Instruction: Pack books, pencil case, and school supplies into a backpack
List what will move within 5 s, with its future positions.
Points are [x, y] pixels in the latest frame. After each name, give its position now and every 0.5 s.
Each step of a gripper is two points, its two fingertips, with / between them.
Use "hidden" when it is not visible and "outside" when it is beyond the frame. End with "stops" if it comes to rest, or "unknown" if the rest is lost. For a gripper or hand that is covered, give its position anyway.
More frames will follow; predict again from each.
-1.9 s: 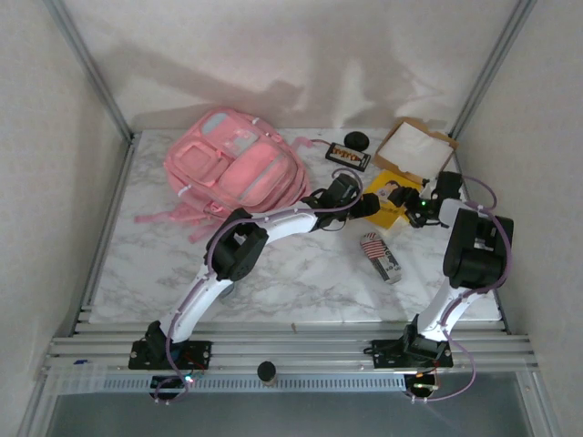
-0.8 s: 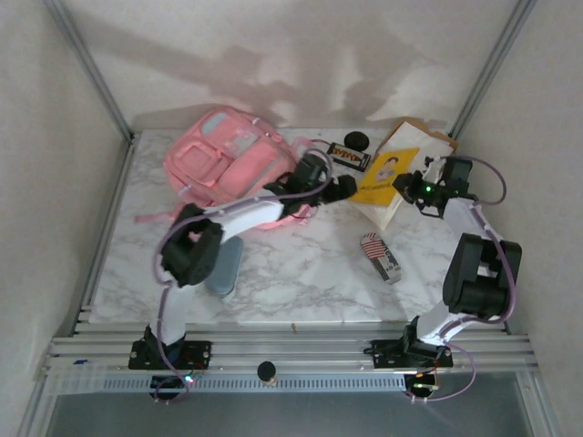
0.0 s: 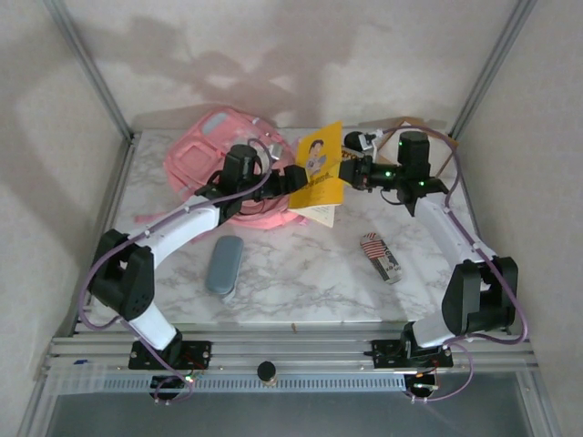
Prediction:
yellow book: [318, 169] [306, 163] [304, 157] [296, 134] [312, 147] [330, 145] [351, 151] [361, 165] [362, 169] [341, 175] [316, 183]
robot's left gripper: [302, 184]/[315, 180] [306, 181]/[311, 178] [306, 181]/[307, 180] [306, 158]/[307, 156] [327, 167]/[327, 166] [326, 167]/[327, 165] [269, 156]/[294, 156] [267, 182]/[287, 194] [275, 179]/[288, 189] [280, 182]/[281, 182] [263, 146]/[264, 147]
robot's right gripper: [330, 171]/[330, 172] [325, 171]/[325, 171] [323, 165]/[326, 166] [348, 165]/[358, 177] [332, 155]/[330, 168] [330, 154]/[330, 156] [365, 157]/[366, 159] [373, 173]/[374, 176] [373, 175]/[373, 177] [372, 176]/[373, 178] [362, 186]/[363, 189]

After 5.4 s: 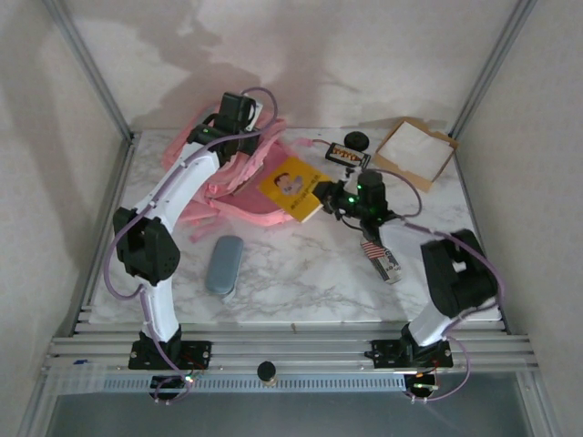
yellow book: [295, 188] [256, 168] [248, 168] [244, 168] [244, 168] hidden hidden hidden hidden hidden hidden
robot's left gripper: [252, 130]/[253, 130] [253, 130]/[253, 130] [253, 130]/[254, 130] [253, 130]/[254, 130] [253, 130]/[254, 130] [254, 130]/[254, 130] [257, 134]/[258, 135] [259, 139]/[272, 141] [207, 193]/[220, 184] [197, 197]/[210, 187] [194, 208]/[207, 196]
robot's right gripper: [310, 188]/[311, 190] [266, 165]/[267, 167] [247, 162]/[256, 172] [264, 174]/[273, 182] [266, 180]/[268, 182] [259, 172]/[260, 174] [250, 167]/[254, 169] [285, 175]/[293, 178] [282, 200]/[298, 204] [274, 205]/[294, 213] [293, 199]/[304, 203]

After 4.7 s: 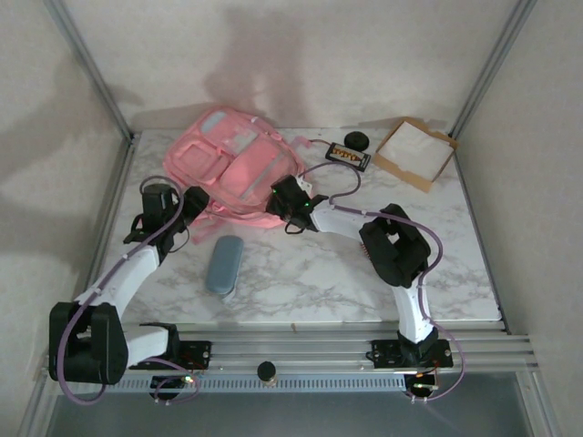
pink backpack: [235, 168] [244, 167] [249, 167] [249, 167] [249, 167] [246, 164] stops
robot's left gripper: [197, 203]/[209, 192] [196, 211]/[208, 197] [207, 210]/[218, 196] [209, 212]/[220, 198] [212, 211]/[222, 198] [214, 210]/[223, 199] [214, 209]/[223, 196] [221, 206]/[227, 192] [231, 198]/[231, 198] stops
robot's right gripper: [275, 204]/[293, 211] [308, 189]/[320, 194] [254, 204]/[269, 203] [242, 221]/[253, 219] [235, 217]/[246, 215] [233, 214]/[239, 212] [236, 212]/[236, 212] [235, 208]/[235, 208] [236, 211]/[236, 211] [252, 199]/[252, 199] [234, 215]/[245, 212]

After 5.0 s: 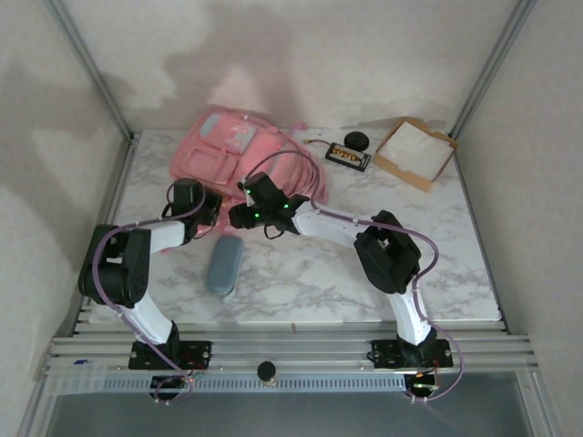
pink backpack: [244, 165] [245, 164] [245, 164] [246, 164] [246, 164] [243, 164] [236, 164] [234, 165] [233, 165] [231, 166] [224, 168]
robot's left gripper: [228, 197]/[229, 196] [230, 196]/[230, 196] [230, 195]/[230, 194] [231, 193]/[231, 193] [230, 194]/[230, 194] [217, 193]/[217, 193] [209, 202]/[214, 183] [247, 213]/[247, 194] [256, 210]/[256, 207] [253, 209]/[253, 209] [227, 207]/[227, 207]
robot's right gripper: [234, 216]/[245, 212] [232, 215]/[244, 212] [235, 211]/[242, 209] [237, 207]/[238, 207] [247, 209]/[248, 209] [276, 211]/[276, 211] [266, 212]/[266, 212] [258, 218]/[258, 218] [258, 217]/[258, 217] [264, 216]/[264, 216] [290, 196]/[290, 196]

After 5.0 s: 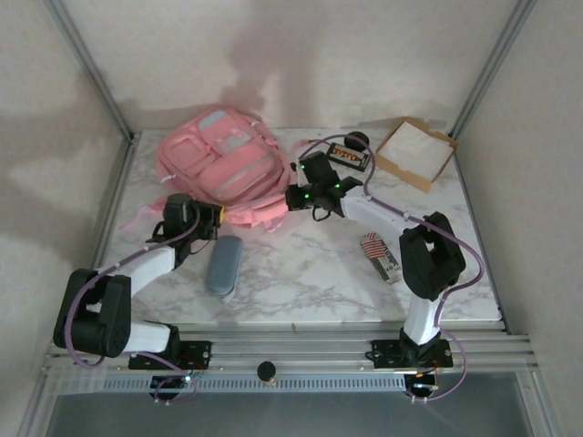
pink backpack: [224, 168] [222, 168] [220, 168] [220, 167] [220, 166] [219, 165] [213, 166] [210, 171] [217, 176] stops
robot's left gripper: [227, 208]/[227, 208] [216, 198]/[216, 198] [177, 194]/[184, 172] [227, 222]/[230, 197] [237, 217]/[238, 203] [241, 212]/[241, 212] [207, 205]/[207, 205] [188, 208]/[188, 208] [182, 210]/[188, 196] [166, 182]/[177, 165] [170, 185]/[182, 168]
robot's right gripper: [290, 196]/[290, 196] [291, 195]/[291, 195] [253, 206]/[253, 206] [251, 206]/[251, 206] [250, 208]/[250, 208] [253, 208]/[253, 208] [266, 192]/[266, 192] [279, 174]/[279, 174] [285, 172]/[294, 170] [270, 155]/[279, 147] [267, 168]/[273, 159]

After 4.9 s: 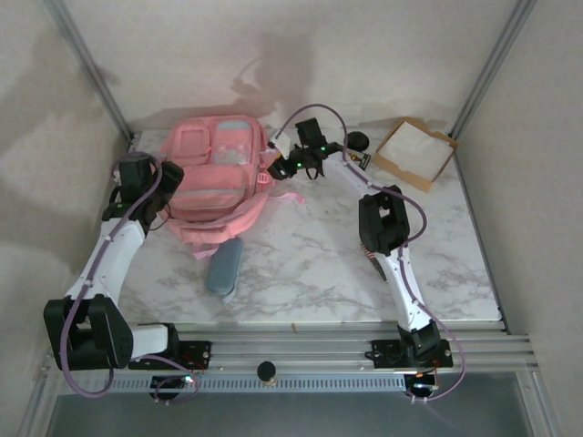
pink backpack: [216, 178] [216, 178] [216, 178] [215, 178] [215, 178] [219, 176] [220, 176] [226, 183] [233, 193] stops
robot's left gripper: [170, 185]/[182, 168] [170, 185]/[183, 168] [171, 190]/[184, 173] [173, 218]/[189, 197] [177, 229]/[193, 207] [200, 233]/[209, 214] [202, 229]/[203, 226] [197, 220]/[199, 218] [181, 217]/[182, 215] [180, 222]/[181, 220] [180, 221]/[181, 220]
robot's right gripper: [268, 168]/[275, 159] [261, 174]/[265, 165] [258, 174]/[260, 170] [258, 175]/[258, 175] [260, 171]/[260, 171] [268, 166]/[276, 160] [272, 162]/[283, 164] [273, 160]/[273, 160] [286, 192]/[286, 192] [280, 200]/[290, 195] [287, 193]/[296, 187]

